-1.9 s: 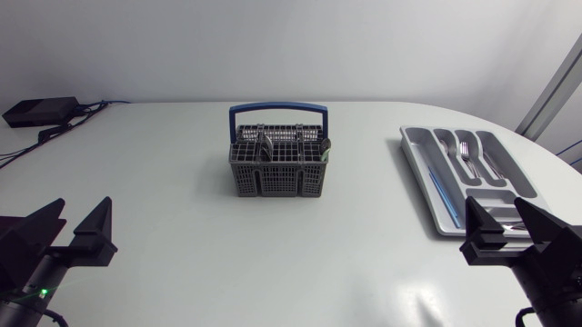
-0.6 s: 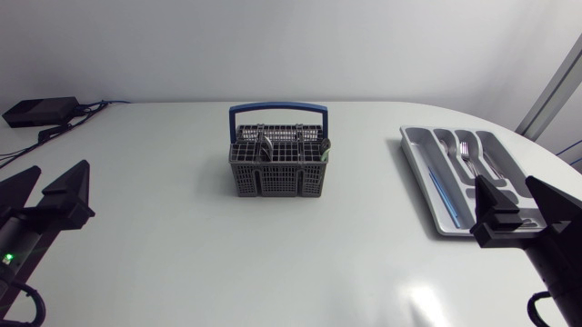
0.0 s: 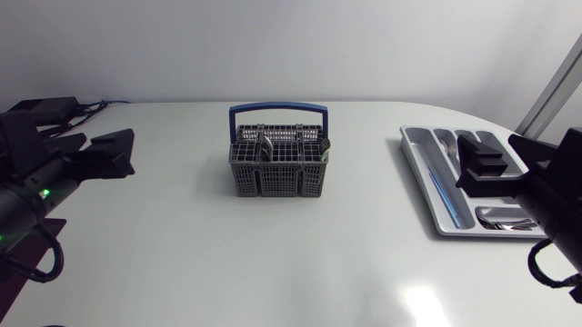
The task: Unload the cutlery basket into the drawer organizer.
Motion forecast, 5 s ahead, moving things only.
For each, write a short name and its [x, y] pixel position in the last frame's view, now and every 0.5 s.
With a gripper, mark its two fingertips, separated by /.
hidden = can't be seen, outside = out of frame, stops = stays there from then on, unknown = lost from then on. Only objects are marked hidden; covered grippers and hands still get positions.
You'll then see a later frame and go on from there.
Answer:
robot's left gripper: [88, 142]/[139, 139] [127, 129]/[176, 127] [157, 136]/[205, 136] [190, 149]/[235, 147] [213, 156]/[254, 151] [215, 158]/[255, 152] [216, 156]/[256, 150] [218, 151]/[258, 146] [220, 154]/[259, 152] [221, 158]/[260, 157] [222, 161]/[261, 161]
robot's right gripper: [455, 139]/[509, 140] [424, 125]/[476, 124] [385, 120]/[435, 117] [367, 126]/[414, 127] [341, 135]/[384, 141] [326, 140]/[362, 151] [318, 142]/[348, 159] [317, 147]/[340, 160] [314, 151]/[332, 161] [318, 152]/[328, 157] [323, 153]/[324, 154]

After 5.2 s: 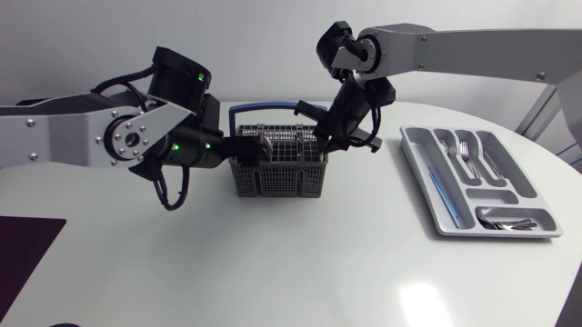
light green spoon: [323, 163] [324, 147] [330, 123] [363, 128] [447, 169] [506, 197] [510, 209] [511, 217] stops
robot's left gripper: [222, 162]/[261, 162] [222, 162]/[261, 163] [223, 160]/[262, 161] [223, 158]/[263, 158] [226, 158]/[266, 159] [226, 158]/[266, 159] [227, 157]/[267, 158] [230, 156]/[270, 155] [234, 161]/[274, 153] [236, 165]/[274, 151] [243, 162]/[278, 149]
robot's right gripper: [322, 154]/[323, 154] [324, 138]/[324, 138] [329, 104]/[329, 104] [365, 104]/[365, 104] [449, 163]/[449, 163] [508, 187]/[508, 187] [508, 206]/[508, 206] [491, 211]/[513, 214] [466, 189]/[505, 193] [432, 158]/[477, 165] [395, 152]/[439, 160]

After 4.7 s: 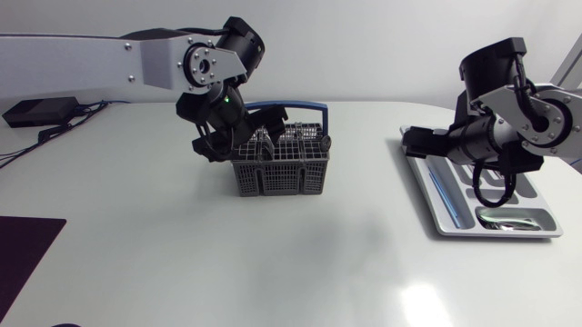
metal spoon: [267, 161] [267, 161] [267, 161] [267, 161] [267, 161] [266, 161] [262, 158] [260, 143] [263, 130] [285, 137] [299, 154]
robot's left gripper: [237, 162]/[275, 148] [250, 162]/[280, 150] [260, 158]/[272, 153] [263, 158]/[271, 155] [267, 158]/[271, 156] [269, 156]/[270, 156] [268, 148]/[269, 148] [263, 129]/[264, 129] [258, 113]/[259, 113] [277, 119]/[277, 118] [293, 147]/[294, 147]
robot's right gripper: [414, 152]/[458, 160] [387, 154]/[430, 162] [382, 160]/[424, 168] [378, 163]/[421, 170] [377, 166]/[420, 174] [378, 170]/[420, 177] [373, 171]/[415, 178] [371, 169]/[415, 175] [351, 171]/[396, 169] [331, 188]/[368, 175] [323, 197]/[355, 169]

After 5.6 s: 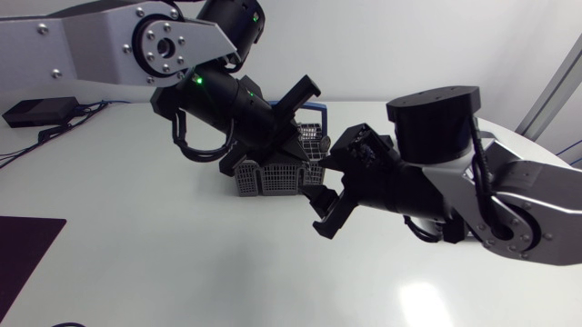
metal spoon: [314, 179] [315, 179] [315, 179] [326, 179] [368, 177] [427, 189] [475, 201] [511, 210] [509, 221] stops
robot's left gripper: [308, 167]/[308, 167] [308, 167]/[308, 167] [308, 166]/[309, 165] [285, 174]/[316, 146] [254, 158]/[288, 131] [250, 159]/[284, 139] [249, 159]/[283, 141] [249, 159]/[282, 141] [249, 159]/[283, 142] [252, 143]/[285, 126] [255, 151]/[284, 137]
robot's right gripper: [298, 190]/[320, 165] [306, 185]/[316, 173] [309, 183]/[310, 182] [320, 183]/[320, 183] [364, 177]/[364, 177] [422, 196]/[422, 196] [474, 206]/[474, 206] [508, 214]/[508, 214] [520, 225]/[517, 209] [512, 213]/[513, 181] [477, 198]/[485, 166]

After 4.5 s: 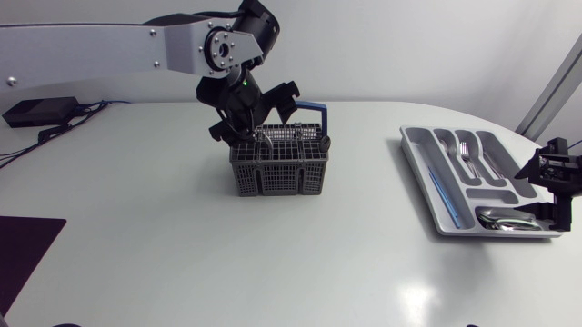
metal spoon: [270, 153] [270, 153] [270, 153] [270, 153] [270, 153] [270, 153] [270, 153] [270, 152] [269, 148] [268, 142] [268, 136]
robot's left gripper: [252, 143]/[285, 126] [255, 151]/[284, 137] [256, 148]/[279, 136] [258, 149]/[273, 141] [261, 146]/[270, 141] [263, 145]/[270, 141] [267, 142]/[270, 140] [268, 141]/[269, 141] [267, 137]/[267, 136] [268, 130]/[268, 129] [266, 121]/[267, 121]
robot's right gripper: [512, 213]/[513, 181] [477, 198]/[485, 166] [422, 195]/[431, 168] [383, 203]/[393, 174] [368, 208]/[379, 179] [367, 208]/[378, 178] [366, 211]/[377, 182] [365, 213]/[376, 182] [365, 215]/[376, 183] stops

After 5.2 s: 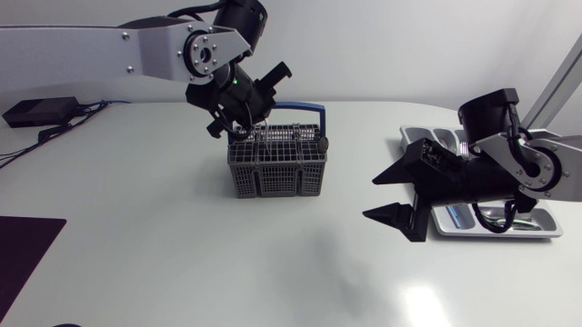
metal spoon: [267, 134] [266, 126] [265, 123] [288, 134] [301, 146] [314, 159] [328, 162] [343, 159] [405, 176] [453, 195] [496, 214]
robot's left gripper: [265, 119]/[266, 119] [265, 112]/[265, 112] [262, 112]/[262, 111] [283, 118]/[283, 118] [308, 140]/[308, 140] [312, 150]/[312, 149] [313, 152]/[316, 147] [294, 159]/[322, 120] [265, 153]/[296, 113] [254, 155]/[289, 122] [246, 171]/[284, 143]
robot's right gripper: [362, 218]/[373, 184] [360, 222]/[370, 188] [361, 223]/[372, 189] [355, 202]/[371, 163] [320, 193]/[337, 160] [309, 175]/[319, 160] [313, 168]/[313, 166] [330, 163]/[330, 163] [396, 176]/[396, 176] [453, 202]/[453, 202] [497, 224]/[497, 224]

